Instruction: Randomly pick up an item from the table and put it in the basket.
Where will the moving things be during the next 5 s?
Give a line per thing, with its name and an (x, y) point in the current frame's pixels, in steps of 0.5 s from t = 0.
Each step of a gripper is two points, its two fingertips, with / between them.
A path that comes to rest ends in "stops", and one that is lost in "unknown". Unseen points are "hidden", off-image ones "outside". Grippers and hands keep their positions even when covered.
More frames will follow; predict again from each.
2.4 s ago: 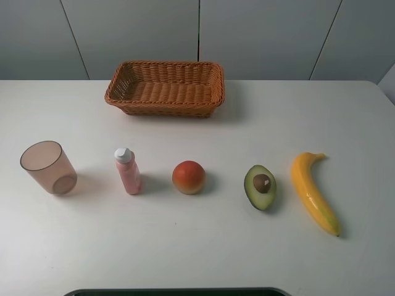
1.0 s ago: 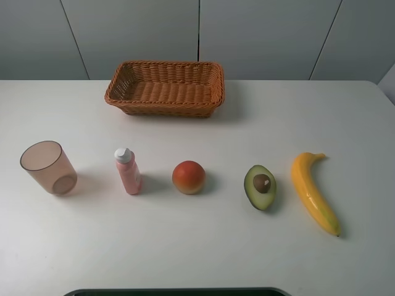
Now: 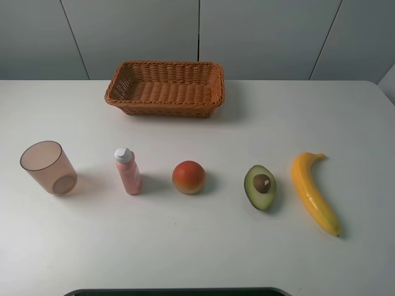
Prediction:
yellow banana: (312, 192) (312, 192) (312, 192) (312, 192) (312, 192) (312, 192) (312, 191) (289, 112) (266, 32) (193, 15) (167, 75)
black robot gripper: outside outside (346, 129)/(394, 125) (301, 160)/(349, 154) (286, 191)/(331, 183) (286, 203)/(327, 191) (299, 199)/(320, 191) (272, 119)/(289, 111) (246, 39)/(259, 32) (184, 44)/(195, 30) (165, 101)/(176, 87)

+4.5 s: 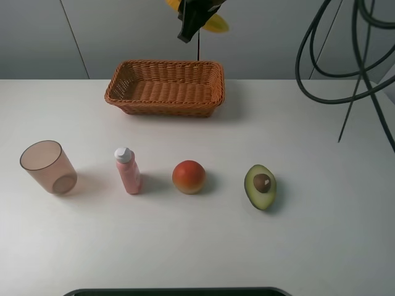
yellow banana: (194, 12) (168, 72) (170, 94) stops
black robot gripper: (185, 42)/(196, 28) (166, 99)/(177, 85) (164, 102)/(180, 81) outside outside outside outside outside outside outside outside

